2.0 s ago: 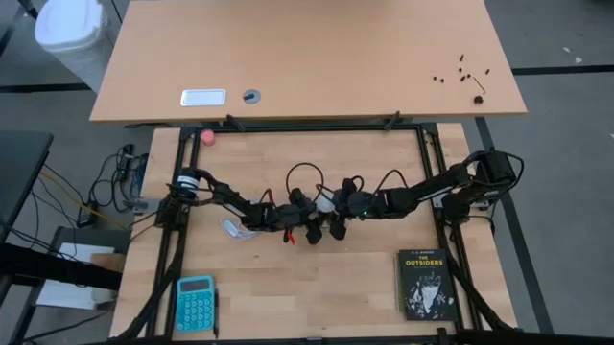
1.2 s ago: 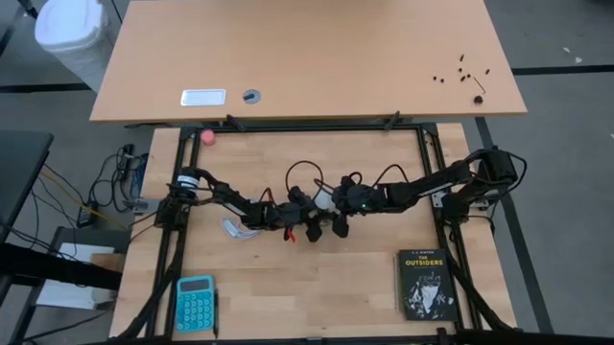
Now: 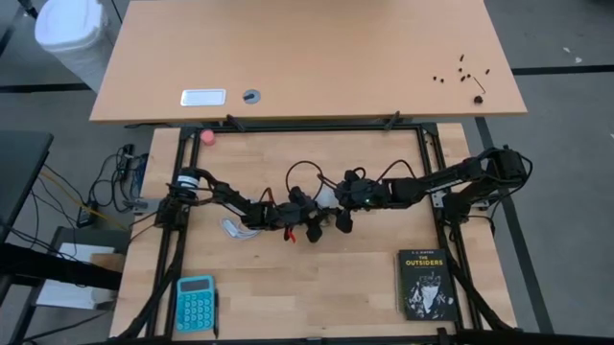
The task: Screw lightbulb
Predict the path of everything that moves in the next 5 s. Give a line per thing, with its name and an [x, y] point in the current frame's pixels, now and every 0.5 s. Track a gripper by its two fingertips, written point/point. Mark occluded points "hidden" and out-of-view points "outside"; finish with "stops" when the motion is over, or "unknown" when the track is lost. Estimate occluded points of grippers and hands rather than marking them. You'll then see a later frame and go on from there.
robot's right gripper: [324, 209]/[327, 195] [327, 211]/[330, 197] [328, 213]/[331, 201] [330, 215]/[332, 202] [336, 212]/[339, 199] [336, 210]/[338, 199] [338, 210]/[341, 194] [337, 208]/[339, 192] [330, 210]/[333, 195] [331, 217]/[332, 201] [325, 214]/[327, 199]

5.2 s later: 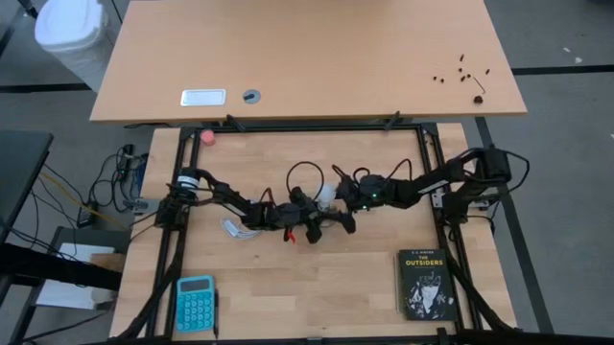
white light bulb: [324, 197] [327, 206] [330, 214] [332, 220] [332, 216] [333, 215] [333, 215] [332, 214] [330, 211] [328, 208] [327, 207]
round bulb socket with white cord: [324, 217] [325, 222] [326, 227] [327, 231] [328, 230] [328, 230] [328, 230] [328, 229] [326, 226] [324, 222] [323, 221]
robot's left gripper: [325, 204]/[330, 215] [327, 211]/[331, 222] [329, 219]/[331, 230] [330, 220]/[331, 231] [331, 219]/[333, 230] [331, 218]/[333, 230] [331, 218]/[333, 230] [331, 218]/[333, 230] [328, 213]/[332, 224] [324, 207]/[330, 217] [325, 205]/[332, 214]
robot's right gripper: [322, 216]/[323, 198] [329, 221]/[324, 203] [333, 229]/[324, 212] [333, 231]/[324, 213] [330, 227]/[323, 209] [329, 227]/[322, 209] [329, 225]/[323, 211] [328, 224]/[324, 213] [324, 222]/[321, 212] [320, 218]/[320, 208] [319, 216]/[321, 206]

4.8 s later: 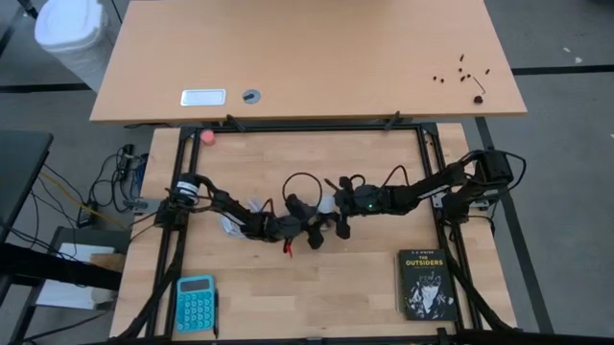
white light bulb: [327, 206] [327, 208] [327, 209] [327, 211] [331, 214] [335, 215] [375, 230] [376, 219] [377, 208] [377, 215] [380, 229]
robot's left gripper: [322, 205]/[329, 215] [324, 202]/[332, 211] [324, 203]/[332, 212] [325, 205]/[333, 215] [325, 204]/[333, 213] [325, 205]/[333, 214] [322, 206]/[330, 216] [323, 202]/[332, 218] [336, 204]/[344, 223] [363, 213]/[367, 234] [372, 221]/[374, 241]
robot's right gripper: [319, 215]/[320, 206] [320, 215]/[322, 206] [320, 222]/[321, 208] [320, 226]/[320, 212] [327, 228]/[324, 210] [329, 228]/[326, 210] [333, 211]/[333, 195] [358, 213]/[358, 197] [365, 214]/[366, 199] [376, 184]/[386, 171] [383, 183]/[392, 168]

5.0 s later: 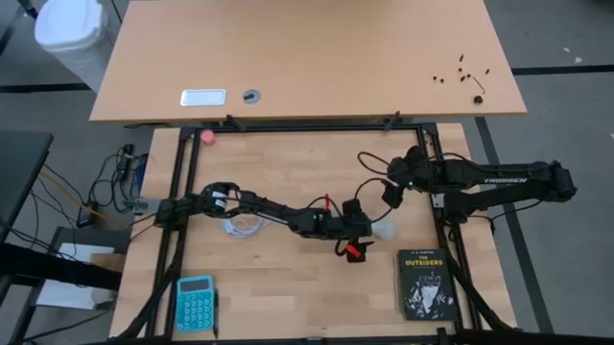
white light bulb: [380, 229] [378, 242] [379, 250] [383, 246] [382, 234] [360, 218] [340, 211] [338, 208] [334, 210] [326, 209] [324, 208]
robot's left gripper: [372, 221]/[374, 241] [375, 231]/[371, 249] [376, 242]/[373, 257] [376, 244]/[375, 252] [376, 228]/[376, 238] [352, 216]/[353, 226] [332, 206]/[336, 216] [334, 207]/[337, 217] [333, 208]/[337, 218] [327, 205]/[331, 214] [324, 205]/[329, 214]
robot's right gripper: [383, 183]/[392, 168] [380, 191]/[387, 177] [377, 192]/[384, 177] [377, 192]/[384, 177] [377, 186]/[386, 171] [378, 201]/[383, 186] [356, 207]/[360, 192] [340, 212]/[343, 197] [339, 211]/[342, 195] [334, 211]/[338, 195] [341, 213]/[344, 197]

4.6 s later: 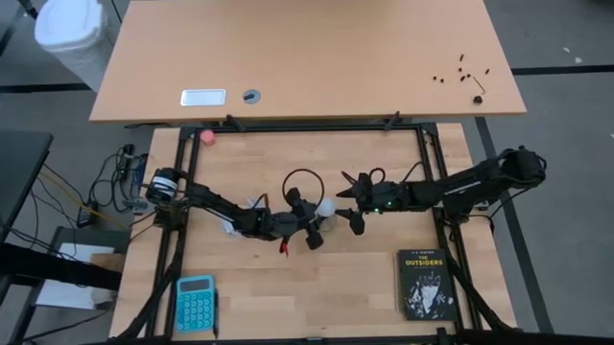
robot's left gripper: [326, 204]/[330, 213] [324, 205]/[329, 214] [325, 203]/[329, 211] [328, 205]/[332, 214] [328, 207]/[332, 216] [327, 205]/[333, 218] [329, 207]/[335, 222] [331, 209]/[336, 225] [330, 209]/[335, 225] [326, 208]/[331, 224] [323, 209]/[328, 226]
robot's right gripper: [333, 211]/[337, 196] [341, 214]/[344, 199] [342, 217]/[344, 202] [342, 221]/[344, 205] [342, 225]/[342, 208] [343, 226]/[342, 209] [343, 228]/[342, 211] [343, 225]/[342, 208] [344, 232]/[341, 215] stops

